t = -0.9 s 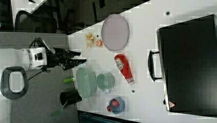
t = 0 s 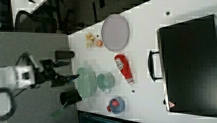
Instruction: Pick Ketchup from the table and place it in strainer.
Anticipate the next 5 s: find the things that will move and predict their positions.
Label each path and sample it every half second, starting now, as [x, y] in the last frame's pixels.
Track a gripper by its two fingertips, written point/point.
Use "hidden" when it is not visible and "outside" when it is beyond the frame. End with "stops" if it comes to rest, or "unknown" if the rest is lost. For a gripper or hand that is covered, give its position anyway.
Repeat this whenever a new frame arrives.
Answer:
red ketchup bottle: [124, 68] [124, 68] [124, 68] [124, 68] [124, 68] [124, 69] [122, 70] [111, 72] [87, 74] [77, 82] [75, 85]
robot gripper: [70, 63]/[79, 75] [92, 63]/[93, 69] [113, 63]/[106, 63] [120, 63]/[113, 63] [126, 64]/[118, 64] [129, 65]/[121, 65] [127, 67]/[121, 66] [116, 68]/[111, 68] [92, 71]/[87, 71] [81, 79]/[76, 79] [79, 84]/[75, 83]

